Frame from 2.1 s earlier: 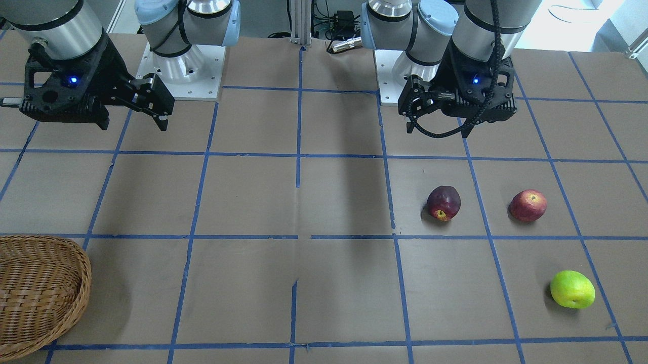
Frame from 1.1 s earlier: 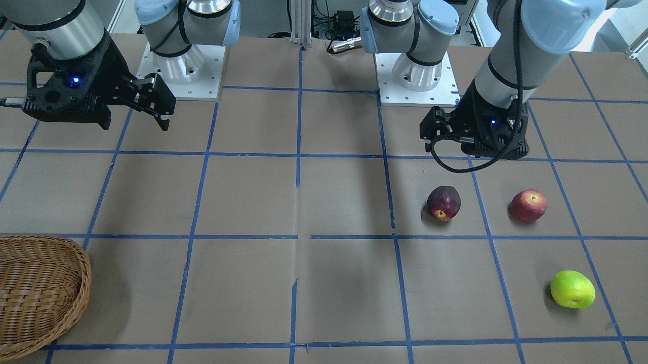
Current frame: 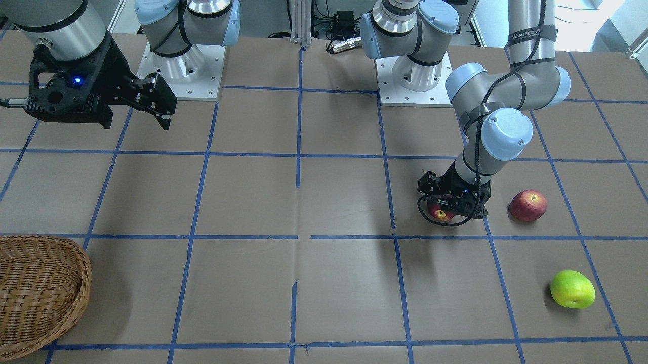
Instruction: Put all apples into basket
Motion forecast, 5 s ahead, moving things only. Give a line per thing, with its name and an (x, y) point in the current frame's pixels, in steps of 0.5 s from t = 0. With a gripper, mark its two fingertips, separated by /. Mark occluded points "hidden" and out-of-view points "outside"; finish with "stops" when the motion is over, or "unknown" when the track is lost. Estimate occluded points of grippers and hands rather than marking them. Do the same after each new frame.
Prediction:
dark purple-red apple: (442, 206) (436, 214) (426, 221) (367, 233) (308, 244) (298, 243) stops
robot's left gripper: (458, 205)/(424, 197) (455, 210)/(425, 203) (441, 218)/(411, 217) (365, 226)/(334, 229) (320, 241)/(289, 245) (323, 237)/(286, 241) (388, 222)/(349, 222) (499, 209)/(458, 205) (560, 210)/(522, 202) (550, 214)/(516, 207) (541, 212)/(508, 206)
robot's right gripper: (166, 126)/(113, 126) (167, 127)/(114, 126) (169, 127)/(117, 126) (169, 128)/(117, 127) (169, 130)/(117, 129) (171, 138)/(120, 136) (199, 168)/(151, 168) (266, 209)/(221, 210) (304, 224)/(264, 228) (308, 232)/(270, 236) (312, 237)/(275, 240)

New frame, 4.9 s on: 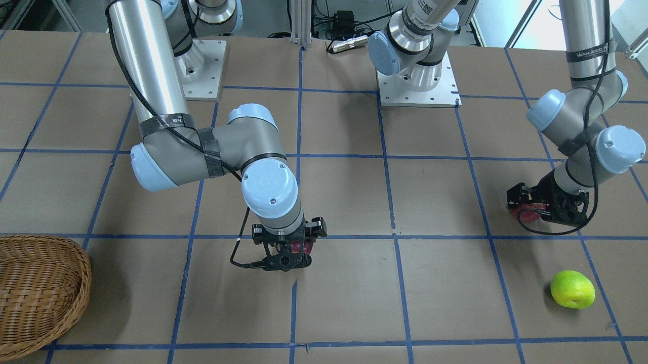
dark purple-red apple: (297, 243) (297, 244) (251, 248) (200, 253) hidden hidden hidden hidden hidden hidden hidden
red apple: (528, 208) (528, 209) (462, 217) (389, 226) (347, 229) (305, 231) (298, 231) stops
robot's left gripper: (541, 212)/(508, 206) (537, 215)/(509, 210) (493, 219)/(463, 215) (401, 227)/(372, 229) (326, 232)/(297, 235) (315, 230)/(282, 232) (327, 236)/(286, 238) (384, 221)/(340, 217) (484, 226)/(440, 222) (568, 259)/(526, 256) (600, 289)/(558, 280)
robot's right gripper: (312, 237)/(274, 240) (312, 236)/(276, 240) (308, 234)/(277, 240) (222, 245)/(185, 245) (61, 253)/(16, 254) outside outside outside (9, 273)/outside (155, 257)/(109, 256) (263, 243)/(222, 241)

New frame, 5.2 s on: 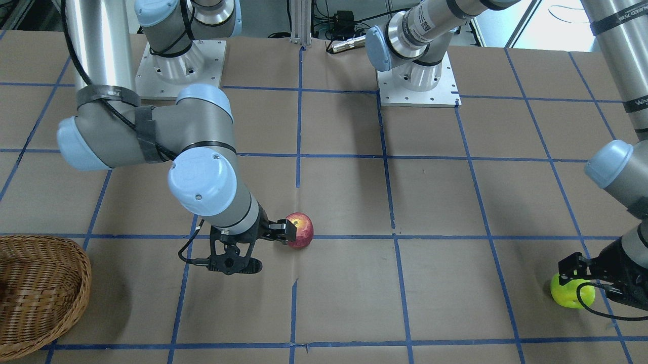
red apple: (298, 231) (299, 232) (300, 233) (292, 236) (257, 244) (163, 256) (31, 267) (20, 275) (12, 282) stops
green apple: (572, 289) (562, 286) (552, 283) (521, 276) (427, 258) (346, 242) (298, 225) (291, 225) stops
robot's left gripper: (602, 294)/(560, 282) (590, 302)/(551, 288) (583, 300)/(547, 289) (538, 282)/(501, 275) (451, 260)/(414, 258) (357, 243)/(321, 244) (315, 226)/(282, 224) (307, 230)/(270, 227) (319, 228)/(279, 224) (366, 201)/(322, 197) (415, 161)/(370, 158)
robot's right gripper: (284, 239)/(244, 236) (305, 232)/(268, 229) (315, 230)/(280, 226) (314, 229)/(285, 226) (297, 235)/(265, 231) (184, 256)/(147, 247) (58, 264)/(17, 260) (36, 268)/outside (28, 279)/outside (23, 281)/outside (18, 280)/outside

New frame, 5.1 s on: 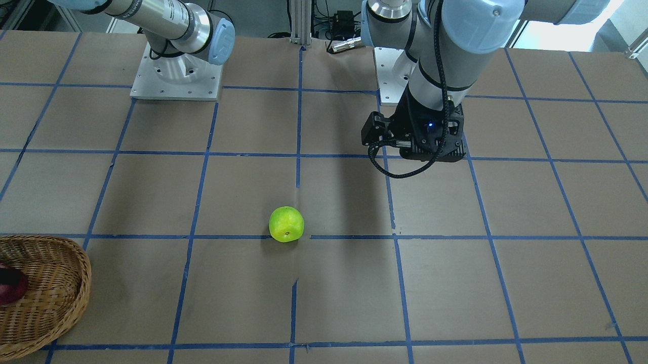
green apple: (287, 223) (287, 223) (287, 223) (287, 224) (287, 224) (288, 225) (289, 225) (289, 226) (242, 236) (187, 246) (134, 257)
robot's left gripper: (419, 158)/(374, 155) (433, 146)/(386, 142) (437, 146)/(389, 142) (439, 149)/(391, 144) stops
robot's right gripper: (17, 279)/outside (25, 269)/outside (137, 258)/(91, 254) (239, 235)/(195, 235) (283, 221)/(243, 224) (297, 219)/(259, 220) (305, 220)/(268, 221) (305, 222)/(269, 223) (302, 228)/(269, 229) (246, 242)/(207, 237) (135, 262)/(92, 254)

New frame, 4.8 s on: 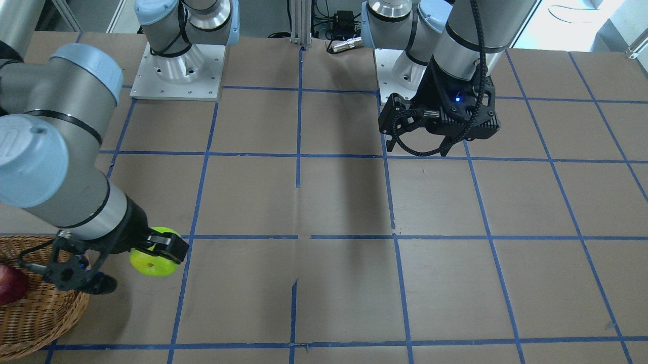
green apple: (155, 253) (103, 264) (51, 276) (32, 282) (42, 284) (48, 284) stops
robot's right gripper: (179, 257)/(138, 247) (78, 269)/(34, 262) (44, 281)/(1, 278) (56, 285)/(15, 283) (62, 287)/(22, 285) (61, 288)/(16, 285) (55, 260)/(4, 258) (102, 193)/(47, 190) (152, 146)/(95, 146) (169, 130)/(115, 132) (167, 127)/(115, 128)

